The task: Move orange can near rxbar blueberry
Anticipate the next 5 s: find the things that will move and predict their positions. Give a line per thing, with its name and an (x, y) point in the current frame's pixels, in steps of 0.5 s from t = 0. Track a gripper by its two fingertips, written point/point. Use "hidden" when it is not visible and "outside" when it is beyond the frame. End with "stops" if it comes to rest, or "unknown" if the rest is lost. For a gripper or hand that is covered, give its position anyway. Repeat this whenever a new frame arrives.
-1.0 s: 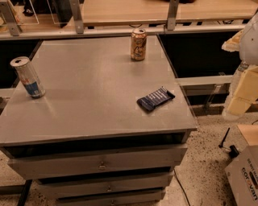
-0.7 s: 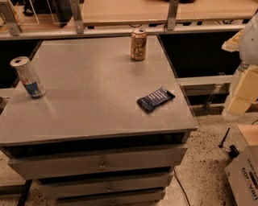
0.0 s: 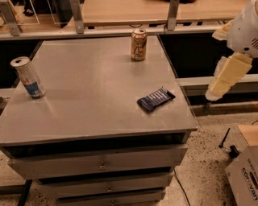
orange can: (138, 45) (138, 45) (138, 45) (138, 45) (138, 45) (138, 45) (138, 45) (137, 45) (133, 47) (134, 47) (136, 48)
robot gripper with yellow fingers: (211, 97)/(213, 35) (194, 79)/(201, 26) (178, 67)/(190, 22) (165, 65)/(178, 27) (155, 63)/(168, 30) (145, 63)/(159, 32) (136, 62)/(150, 34) (130, 58)/(141, 35) (126, 51)/(131, 39) (127, 51)/(131, 40) (129, 53)/(134, 40)

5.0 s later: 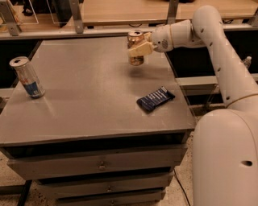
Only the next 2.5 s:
orange can: (136, 48) (143, 56) (148, 67) (148, 73) stops
robot gripper with yellow fingers: (129, 53)/(134, 40) (136, 62)/(141, 47) (141, 73)/(146, 58) (142, 81)/(147, 61) (150, 88)/(149, 57) (158, 92)/(150, 52)

